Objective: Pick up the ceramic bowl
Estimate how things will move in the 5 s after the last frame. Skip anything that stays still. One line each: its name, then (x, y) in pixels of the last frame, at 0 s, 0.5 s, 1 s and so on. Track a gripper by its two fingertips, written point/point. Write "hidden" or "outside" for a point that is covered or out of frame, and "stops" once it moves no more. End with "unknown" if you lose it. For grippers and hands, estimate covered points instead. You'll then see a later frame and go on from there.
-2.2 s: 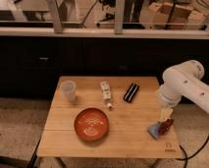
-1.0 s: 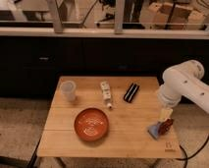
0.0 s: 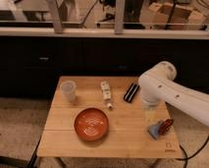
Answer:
robot's right gripper: (147, 123)/(141, 100) (140, 125)/(131, 102) (137, 126)/(125, 104) (135, 126)/(121, 106) (131, 127)/(115, 108) (128, 127)/(110, 111) (126, 128)/(107, 114) (125, 129)/(105, 117) (125, 130)/(104, 120) (124, 130)/(102, 122) (123, 131)/(102, 124)

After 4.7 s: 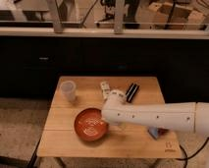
red-brown ceramic bowl: (91, 125) (91, 125) (91, 125) (91, 125) (91, 125) (91, 125) (91, 125) (91, 125) (94, 125) (96, 125) (97, 125)
robot's right gripper: (123, 130)/(102, 123) (123, 131)/(101, 124) (122, 132)/(100, 126) (121, 132)/(100, 127) (121, 133)/(99, 128) (121, 134)/(99, 129) (121, 134)/(99, 130) (120, 135)/(101, 131) (116, 134)/(106, 132) (112, 131)/(111, 131) (113, 128)/(112, 128)

